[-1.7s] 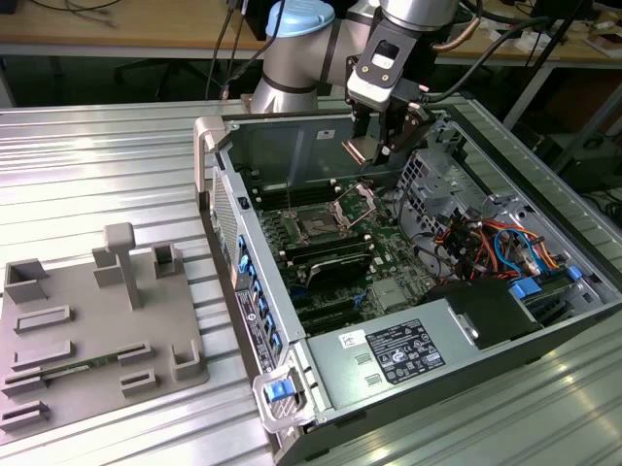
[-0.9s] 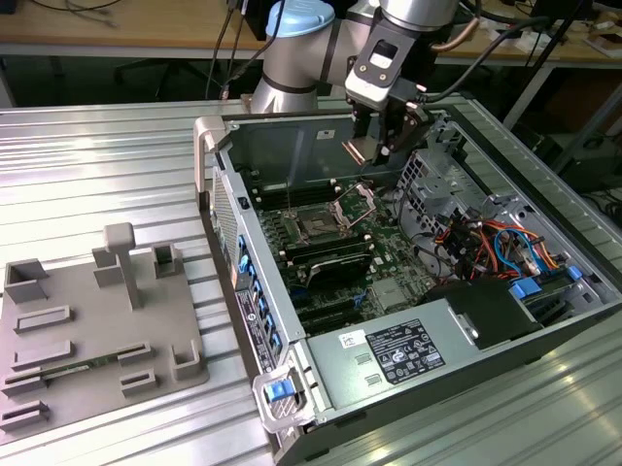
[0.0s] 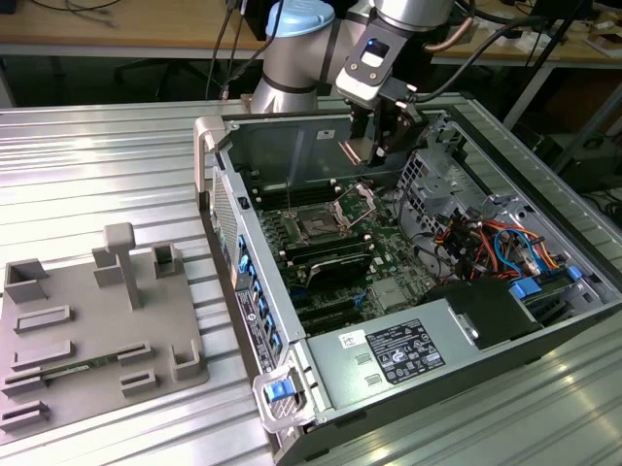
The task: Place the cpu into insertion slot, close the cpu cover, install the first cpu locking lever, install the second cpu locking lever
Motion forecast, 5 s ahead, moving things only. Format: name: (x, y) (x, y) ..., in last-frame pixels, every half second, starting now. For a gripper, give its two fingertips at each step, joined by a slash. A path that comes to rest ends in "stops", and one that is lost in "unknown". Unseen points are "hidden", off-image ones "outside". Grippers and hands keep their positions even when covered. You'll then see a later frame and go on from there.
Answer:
square CPU chip: (359, 150) (359, 150) (360, 151) (360, 151) (360, 151) (360, 151) (360, 151) (359, 152) (357, 155) (353, 160) (347, 163)
gripper: (375, 162)/(358, 140) (374, 163)/(358, 140) (373, 164)/(360, 141) (373, 164)/(360, 142) (373, 164)/(361, 142) (373, 164)/(361, 142) (373, 164)/(361, 142) (373, 165)/(361, 142) (372, 167)/(358, 144) (368, 171)/(353, 149) (360, 174)/(346, 152)

